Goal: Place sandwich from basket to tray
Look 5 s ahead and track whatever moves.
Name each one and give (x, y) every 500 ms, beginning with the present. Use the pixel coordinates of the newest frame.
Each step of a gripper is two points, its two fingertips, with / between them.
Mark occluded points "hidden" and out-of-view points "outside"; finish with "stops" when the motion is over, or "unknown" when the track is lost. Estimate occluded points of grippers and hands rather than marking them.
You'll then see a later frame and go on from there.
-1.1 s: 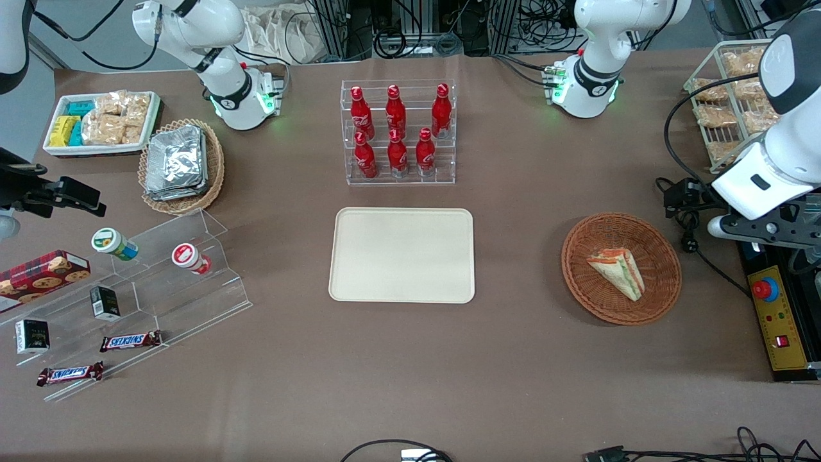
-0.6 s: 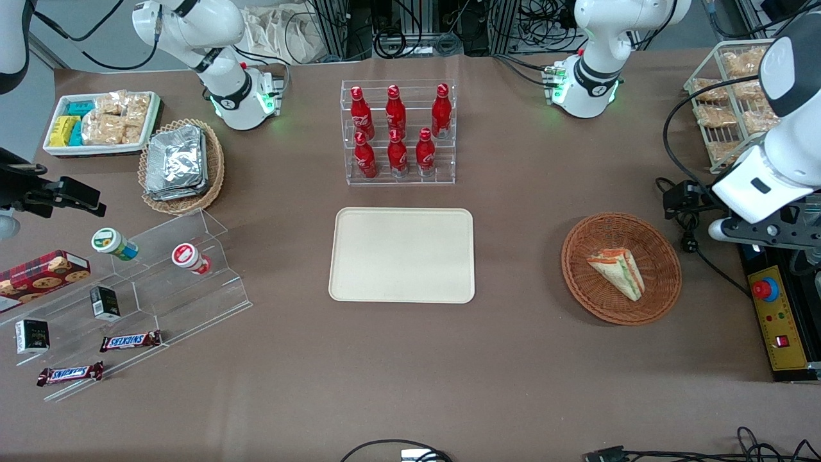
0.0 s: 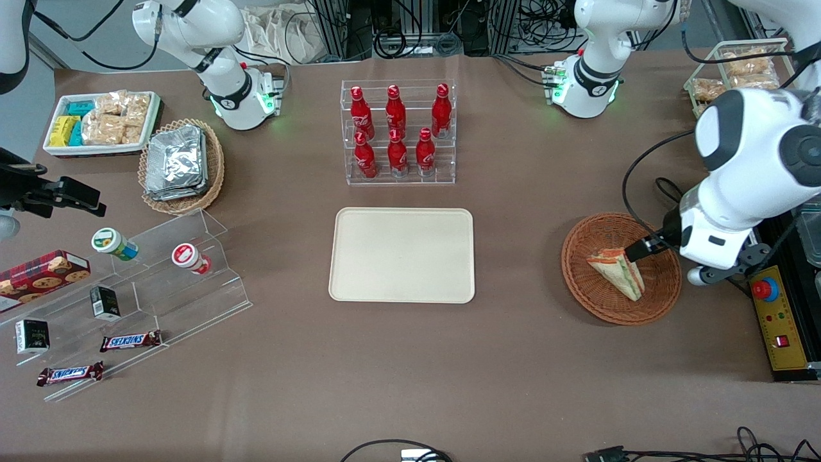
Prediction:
wrapped triangular sandwich: (618, 272) (618, 272) (618, 272) (619, 273) (622, 276) (608, 267) (583, 250) hidden hidden hidden hidden
gripper: (632, 257)/(670, 241) (612, 267)/(640, 245) (601, 271)/(624, 248) (607, 280)/(629, 258) (614, 281)/(623, 273) (644, 268)/(648, 263) (593, 246)/(599, 244) (464, 232)/(470, 232) (445, 253)/(451, 253) (440, 256)/(455, 256) (455, 267)/(495, 263)

